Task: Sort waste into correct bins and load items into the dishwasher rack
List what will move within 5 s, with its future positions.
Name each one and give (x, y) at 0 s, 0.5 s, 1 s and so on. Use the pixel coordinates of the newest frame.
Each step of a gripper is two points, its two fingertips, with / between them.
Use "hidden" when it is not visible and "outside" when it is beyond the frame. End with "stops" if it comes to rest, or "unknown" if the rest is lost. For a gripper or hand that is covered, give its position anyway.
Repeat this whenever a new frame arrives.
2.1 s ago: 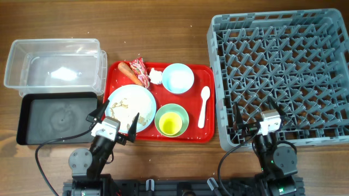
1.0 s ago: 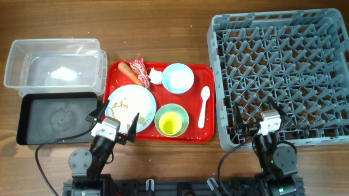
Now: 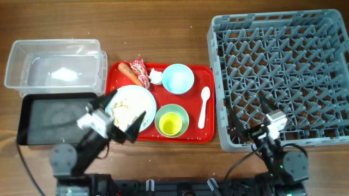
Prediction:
yellow cup: (171, 124) (171, 124) (171, 124) (172, 95) (173, 67) (175, 60) (193, 61) (223, 71) (235, 96) (240, 98) (240, 97)
robot's left gripper: (117, 91)/(144, 112) (128, 52)/(148, 57) (148, 110)/(168, 112) (162, 121)/(162, 121) (159, 63)/(159, 63) (166, 64)/(166, 64) (175, 70)/(175, 66) (144, 59)/(158, 52) (142, 59)/(157, 52) (147, 75)/(168, 76) (137, 80)/(155, 79)
robot's right gripper: (230, 108)/(259, 96) (223, 80)/(252, 71) (229, 74)/(255, 81) (232, 74)/(259, 83) (211, 64)/(231, 62) (189, 76)/(188, 60) (181, 75)/(181, 62) (239, 90)/(256, 94) (234, 94)/(254, 99) (228, 64)/(249, 66) (205, 81)/(221, 82)

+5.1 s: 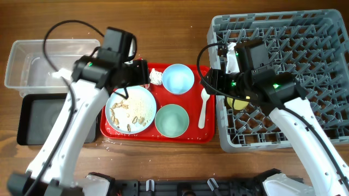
light blue bowl: (178, 78) (179, 79) (184, 82) (185, 83) (244, 65) (299, 48) (285, 52) (276, 54) (267, 57) (257, 60) (257, 60)
robot's left gripper: (129, 77)/(148, 75) (96, 77)/(122, 70) (83, 80)/(114, 69) stops
robot's right gripper: (203, 82)/(219, 83) (185, 80)/(199, 81) (184, 83)/(194, 85) (197, 82)/(207, 83) (225, 58)/(225, 58) (307, 53)/(308, 53) (292, 52)/(292, 52) (292, 47)/(292, 47) (241, 62)/(260, 56) (178, 126)/(189, 121) (183, 116)/(196, 110)

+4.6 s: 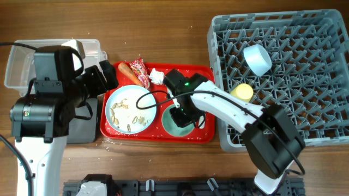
green bowl: (178, 120) (179, 121) (196, 114) (279, 75) (320, 52) (315, 50) (294, 57) (287, 60) stops
white plastic spoon: (204, 106) (204, 106) (204, 106) (204, 106) (204, 106) (204, 106) (204, 106) (204, 106) (204, 106) (199, 102) (223, 68)
robot's right gripper: (183, 126)/(185, 124) (185, 111)/(198, 105) (198, 118)/(198, 118) (335, 46)/(335, 46) (325, 52)/(325, 52) (324, 47)/(324, 47) (300, 48)/(310, 45) (218, 66)/(236, 58) (196, 118)/(209, 118) (201, 108)/(204, 108) (230, 55)/(232, 55)

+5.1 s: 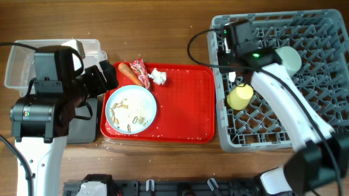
white plastic spoon: (230, 60) (228, 76) stops
crumpled white tissue: (158, 76) (158, 76) (158, 76) (158, 76) (158, 76) (158, 76) hidden hidden (81, 79) stops
robot's left gripper: (83, 80)/(114, 69) (83, 80)/(114, 69) (83, 80)/(114, 69) (83, 80)/(114, 69) (83, 80)/(114, 69) (143, 64)/(162, 60) (160, 81)/(161, 81) (89, 52)/(89, 52) (96, 57)/(111, 47) (141, 71)/(154, 67) (146, 74)/(146, 74)
robot's right gripper: (230, 59)/(233, 59) (219, 63)/(251, 52) (264, 89)/(305, 80) (240, 105)/(269, 98) stops

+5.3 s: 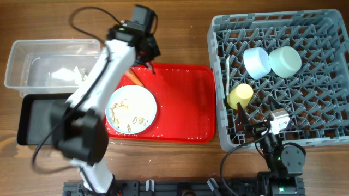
red snack wrapper: (145, 61) hidden hidden (59, 79) hidden (59, 79) (59, 79) (59, 79) (59, 79) (59, 79) hidden
carrot: (130, 75) (130, 75) (130, 76) (111, 86) (79, 107) (78, 125) (76, 131) (76, 131) (76, 131) hidden (76, 131)
light blue plate: (131, 109) (131, 109) (130, 110) (130, 110) (130, 109) (130, 109) (131, 108) (134, 101) (123, 92) (94, 103) (72, 105)
rice and food scraps: (131, 111) (131, 111) (130, 112) (130, 112) (130, 112) (130, 112) (131, 111) (133, 103) (122, 95) (93, 107) (71, 114)
robot's left gripper: (147, 55)/(147, 55) (71, 67)/(83, 56) (120, 78)/(136, 70) (125, 60)/(129, 58) (68, 111)/(70, 107) (86, 108)/(95, 93) (148, 106)/(157, 107) (157, 105)/(157, 105) (151, 91)/(151, 91) (116, 97)/(116, 97) (93, 86)/(93, 86)

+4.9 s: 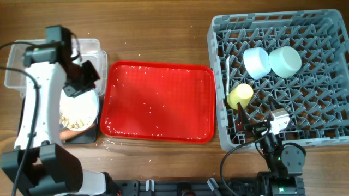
light blue plate: (72, 106) (72, 102) (61, 103) (67, 98) (111, 74) (212, 38) (233, 47) (233, 52) stops
rice and food scraps: (71, 113) (71, 118) stops
robot's left gripper: (94, 87)/(95, 87) (77, 92)/(77, 91) (61, 97)/(61, 97) (60, 95)/(60, 95) (101, 73)/(101, 73) (229, 38)/(229, 38) (220, 39)/(220, 39) (150, 58)/(172, 45) (120, 76)/(148, 67) (82, 69)/(117, 71) (97, 102)/(126, 107)

